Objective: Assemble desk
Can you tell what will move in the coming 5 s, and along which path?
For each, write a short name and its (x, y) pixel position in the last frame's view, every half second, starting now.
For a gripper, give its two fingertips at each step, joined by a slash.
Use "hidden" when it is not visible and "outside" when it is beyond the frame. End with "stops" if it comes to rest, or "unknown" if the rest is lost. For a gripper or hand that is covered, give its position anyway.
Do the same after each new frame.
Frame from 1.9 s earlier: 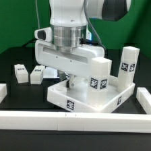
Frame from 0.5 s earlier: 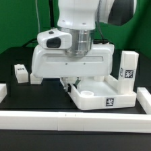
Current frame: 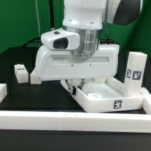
white desk top with two legs attached: (103, 91) (92, 90) (81, 88) (75, 87) (85, 91) (83, 92) (89, 95) (94, 98) (97, 100) stops
gripper: (74, 94)/(76, 94) (75, 95)/(76, 94) (80, 96)/(81, 96) (87, 98)/(87, 97) (94, 102)/(94, 100) (96, 103)/(96, 102) (108, 107)/(107, 105) (111, 108)/(110, 107) (112, 106)/(106, 96) (95, 89)/(92, 80) (88, 88)/(89, 80)

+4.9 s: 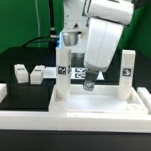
gripper: (89, 88)/(89, 80) (66, 82)/(81, 77) (40, 78)/(65, 77) (5, 73)/(36, 72) outside/(22, 75) outside/(19, 72) outside/(20, 72) (4, 73)/(28, 72) (10, 75)/(33, 74) (18, 77)/(40, 76) (17, 78)/(39, 77)

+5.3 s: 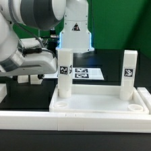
white desk top with two legs attached: (98, 100) (98, 100) (99, 99) (99, 99) (99, 99) (99, 99) (101, 100) stops
white desk leg: (37, 75) (37, 75) (37, 75) (37, 75) (37, 75) (37, 75) (36, 74) (33, 67) (28, 65) (22, 65) (16, 64)
gripper: (17, 79)/(39, 77) (21, 79)/(41, 78) (24, 80)/(44, 79) (25, 80)/(45, 79) (27, 79)/(46, 78) (31, 79)/(43, 79) (31, 80)/(40, 79) (26, 68)/(35, 67) (21, 71)/(31, 69) (12, 65)/(24, 63) (8, 61)/(21, 60)

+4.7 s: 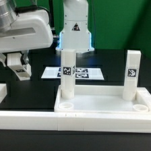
white desk leg: (19, 66) (14, 63) (17, 62) (29, 60) (47, 59) (70, 63) (84, 66) (100, 66) (108, 68) (117, 69) (132, 71)
gripper: (10, 65)/(21, 64) (8, 55)/(22, 55) (4, 52)/(18, 53) (23, 48)/(38, 48) (42, 46)/(58, 46) (58, 46)/(74, 46) (81, 49)/(97, 49) (92, 51)/(108, 50) (108, 50)/(123, 50) (112, 52)/(128, 52) (129, 53)/(144, 53)

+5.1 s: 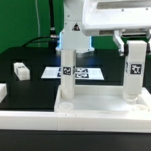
white desk leg: (135, 71) (140, 75) (142, 78) (143, 81) (144, 83) stops
gripper: (128, 53)/(144, 53) (136, 58)/(150, 58) (139, 61)/outside (141, 65)/outside (140, 67)/outside (133, 67)/outside (130, 60)/outside (130, 58)/outside (134, 65)/outside (129, 67)/outside (134, 67)/outside

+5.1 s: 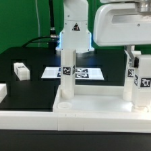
gripper: (137, 67)/outside (138, 66)/outside (141, 66)/outside (138, 65)/outside (133, 67)/outside (131, 68)/outside (135, 70)/outside (139, 69)/outside (138, 69)/outside (139, 68)/outside (140, 68)/(150, 71)

